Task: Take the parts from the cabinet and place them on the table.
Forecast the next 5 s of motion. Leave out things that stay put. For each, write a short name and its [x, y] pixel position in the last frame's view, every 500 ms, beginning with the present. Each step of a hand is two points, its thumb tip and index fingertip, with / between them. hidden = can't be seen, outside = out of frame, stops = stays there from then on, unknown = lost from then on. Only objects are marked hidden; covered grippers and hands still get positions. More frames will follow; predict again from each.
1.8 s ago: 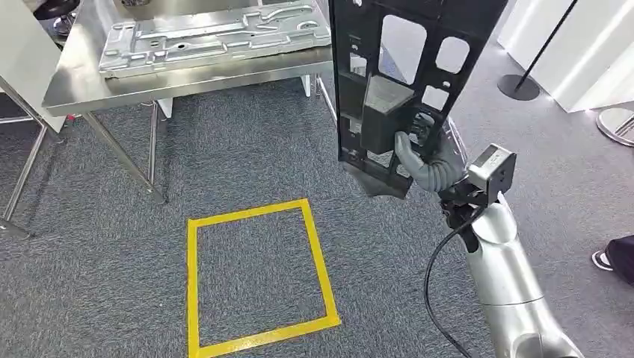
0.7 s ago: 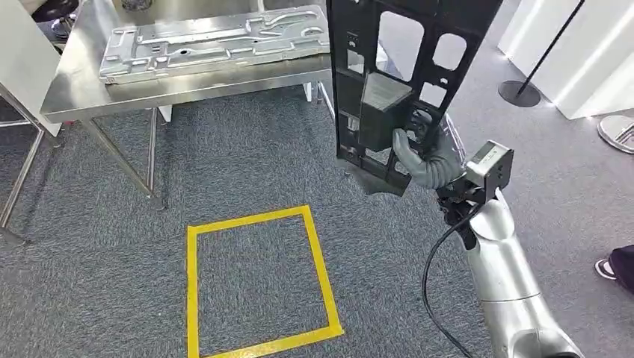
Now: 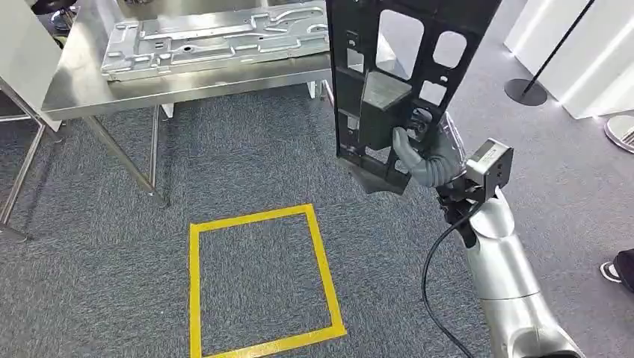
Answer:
black plastic panel: [401, 75] [400, 75] [397, 76] [393, 78] [394, 79] [382, 73] [354, 72] [330, 91] [342, 105] [354, 118] [348, 110]
right robot hand: [398, 130]/[410, 100] [396, 130]/[408, 101] [395, 132]/[406, 103] [392, 133]/[403, 105] [394, 136]/[405, 107] [392, 131]/[405, 104] [386, 130]/[394, 104] [376, 141]/[380, 114] [369, 143]/[370, 118] [361, 140]/[356, 120] [352, 130]/[345, 108]

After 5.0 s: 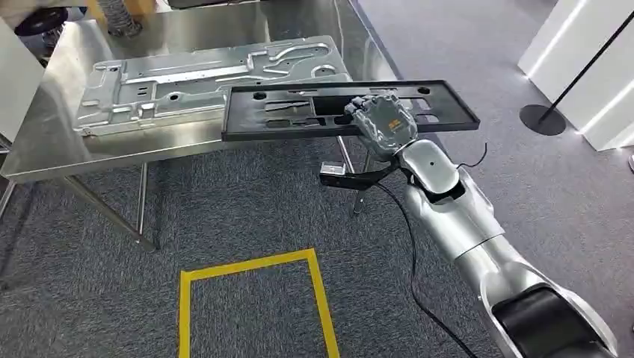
black plastic panel: [348, 110] [326, 109] [314, 117] [301, 125] [294, 133] [289, 138] [288, 139] [288, 138] [294, 140] [292, 141] [299, 149]
right robot hand: [352, 130]/[345, 108] [330, 126]/[323, 105] [318, 133]/[311, 113] [306, 140]/[298, 120] [298, 147]/[290, 127] [293, 152]/[286, 131] [292, 153]/[285, 132] [292, 152]/[285, 132] [296, 155]/[289, 135] [294, 156]/[288, 136] [302, 164]/[295, 144]

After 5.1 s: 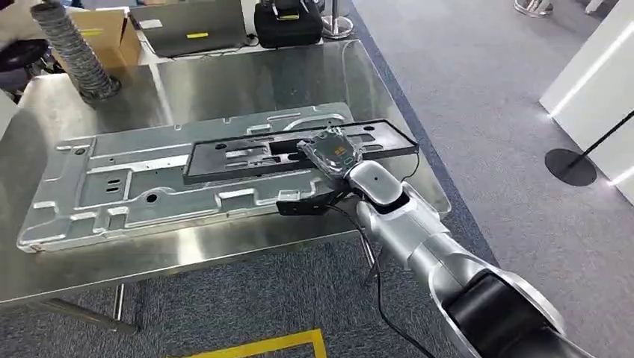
black plastic panel: [301, 151] [310, 172] [313, 178] [307, 167] [291, 159] [260, 163] [247, 179] [239, 195] [245, 198] [251, 200] [257, 202]
right robot hand: [304, 166]/[297, 146] [314, 186]/[308, 167] [316, 192]/[310, 174] [306, 182]/[300, 162] [289, 174]/[280, 152] [263, 178]/[253, 155] [253, 192]/[245, 168] [248, 207]/[240, 184] [253, 209]/[245, 187] [258, 212]/[250, 191] [263, 213]/[255, 193]

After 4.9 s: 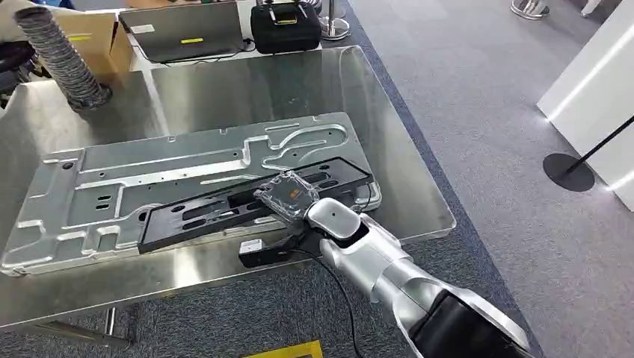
black plastic panel: [256, 203] [264, 201] [273, 201] [281, 202] [284, 203] [279, 206] [276, 206] [286, 201] [288, 195] [281, 189] [281, 178]
right robot hand: [262, 214]/[254, 194] [266, 213]/[260, 192] [261, 219]/[254, 184] [253, 225]/[246, 175] [252, 222]/[245, 171] [247, 204]/[236, 147] [239, 179]/[226, 115] [237, 171]/[224, 102] stops

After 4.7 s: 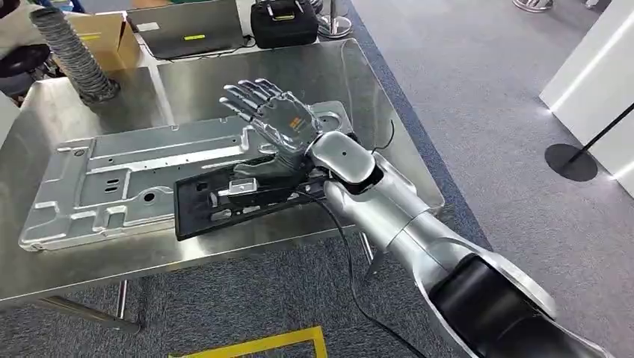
black plastic panel: [276, 187] [283, 173] [290, 159] [297, 144] [288, 128] [292, 116] [290, 106] [299, 94] [293, 85] [298, 73] [303, 63]
right robot hand: [234, 169]/[220, 100] [235, 171]/[222, 102] [236, 173]/[223, 104] [238, 175]/[225, 106] [244, 176]/[231, 111] [246, 180]/[233, 115] [245, 186]/[232, 121] [244, 189]/[232, 125] [242, 191]/[229, 127] [244, 195]/[232, 132] [246, 199]/[234, 136]

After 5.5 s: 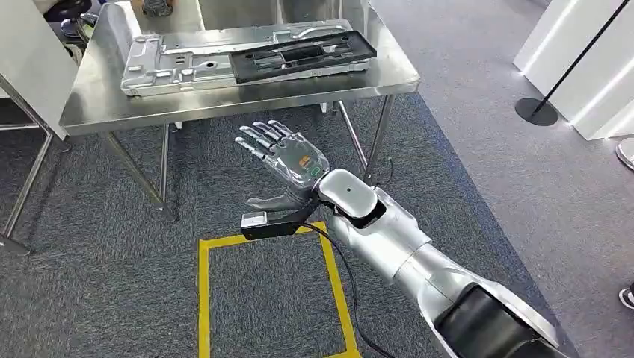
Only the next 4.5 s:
black plastic panel: [302, 56] [306, 48] [307, 44] [304, 44] [306, 42] [300, 42] [301, 42] [311, 42] [322, 40] [325, 40]
right robot hand: [246, 202]/[236, 139] [279, 212]/[272, 160] [330, 225]/[328, 190] outside outside outside outside outside outside outside

